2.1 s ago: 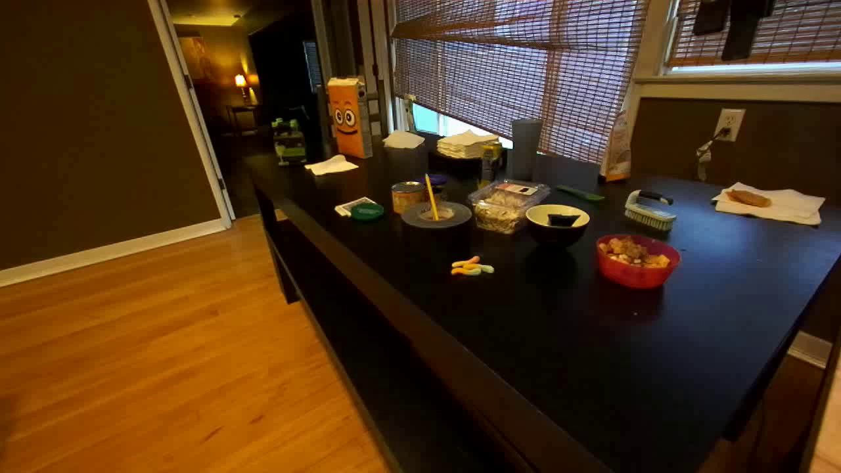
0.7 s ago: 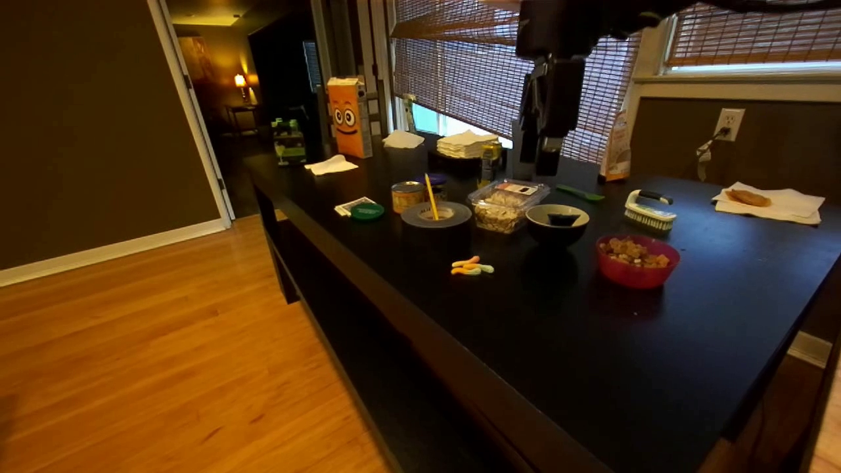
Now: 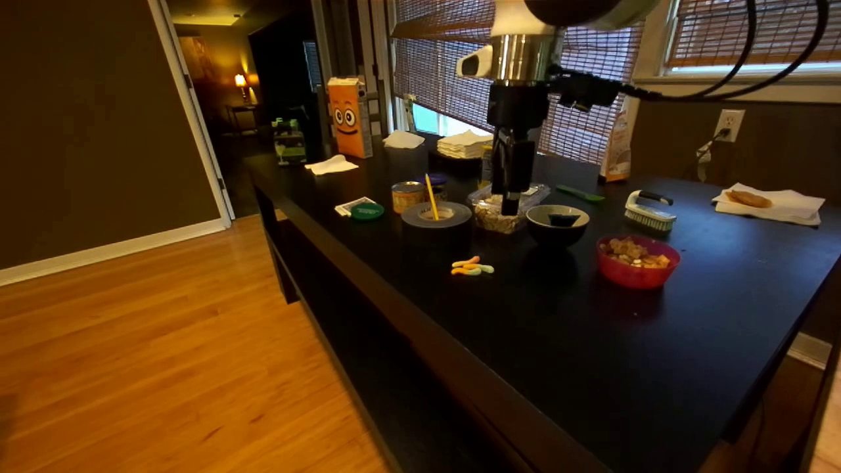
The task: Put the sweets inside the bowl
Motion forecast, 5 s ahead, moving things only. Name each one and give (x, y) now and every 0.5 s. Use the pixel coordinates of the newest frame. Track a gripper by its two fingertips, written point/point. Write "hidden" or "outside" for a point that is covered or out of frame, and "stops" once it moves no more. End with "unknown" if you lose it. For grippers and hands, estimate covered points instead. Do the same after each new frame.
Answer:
orange and green gummy worm: (478, 268) (478, 268) (478, 268) (478, 268) (479, 267) (479, 266) (480, 266) (477, 257) (494, 220) (535, 186) hidden
gripper: (498, 195)/(508, 214) (498, 211)/(510, 233) (499, 220)/(509, 243) (509, 246)/(516, 271) (496, 259)/(501, 279) (486, 264)/(489, 279) (483, 268)/(484, 273) (482, 265)/(482, 267) (488, 227)/(488, 229) (540, 182)/(539, 184) (576, 183)/(574, 186)

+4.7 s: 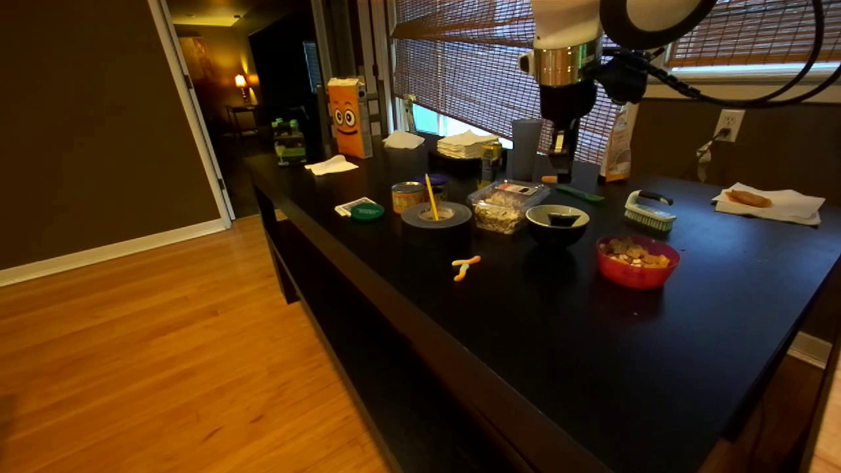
orange and pale green gummy worm: (461, 272) (461, 272) (461, 272) (461, 272) (461, 272) (461, 272) (461, 272) (461, 272) (460, 271) (465, 254) (485, 209)
gripper: (563, 180)/(562, 182) (573, 180)/(570, 190) (528, 191)/(528, 215) (515, 211)/(532, 241) (501, 217)/(523, 246) (461, 245)/(499, 270) (446, 256)/(486, 275) (451, 269)/(471, 278) (457, 279)/(462, 281) (451, 263)/(453, 264) (457, 200)/(457, 201)

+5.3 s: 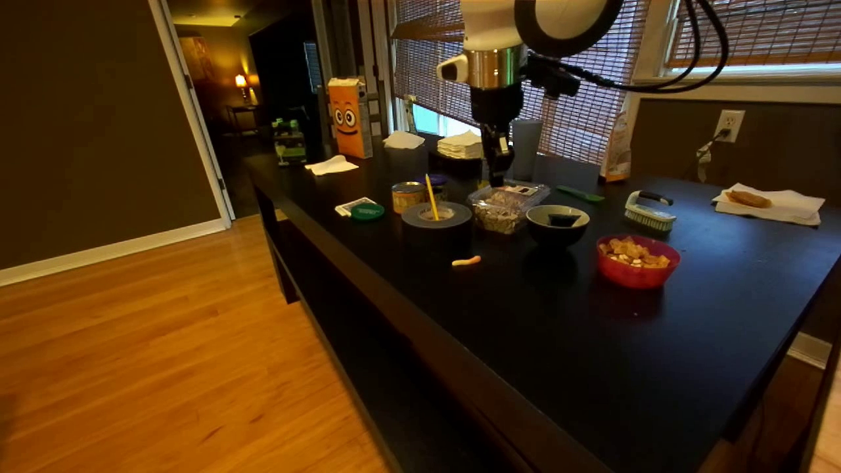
orange and pale green gummy worm: (498, 179) (542, 188) (553, 193) hidden hidden hidden hidden hidden hidden hidden hidden
gripper: (494, 185)/(495, 185) (546, 194)/(546, 195) (552, 194)/(552, 200) (506, 198)/(510, 217) (493, 218)/(518, 240) (476, 231)/(503, 250) (461, 246)/(485, 266) (463, 255)/(478, 270) (463, 257)/(471, 265) (464, 262)/(470, 268) (461, 249)/(462, 249)

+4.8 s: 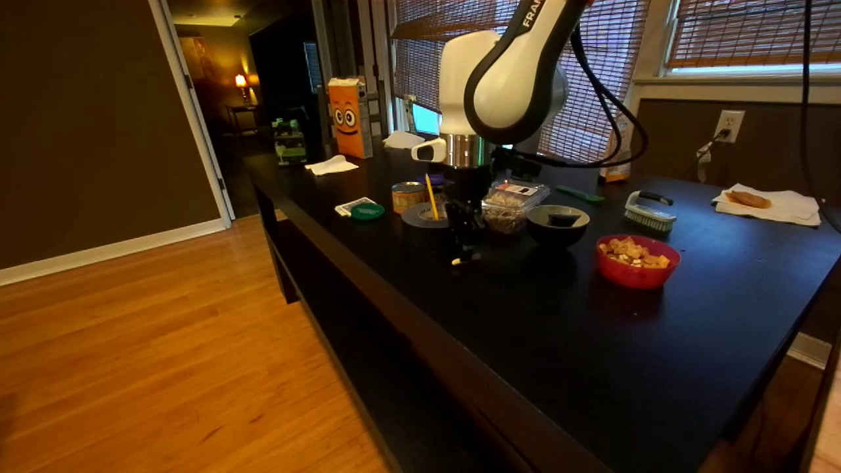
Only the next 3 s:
yellow and pink gummy worm: (465, 259) (469, 232) (503, 196) (551, 178) (555, 188) hidden hidden
gripper: (464, 260)/(465, 261) (464, 237)/(465, 237) (502, 191)/(502, 191) (558, 192)/(558, 194) (544, 182)/(547, 195) (535, 145)/(525, 165) (576, 95)/(552, 120)

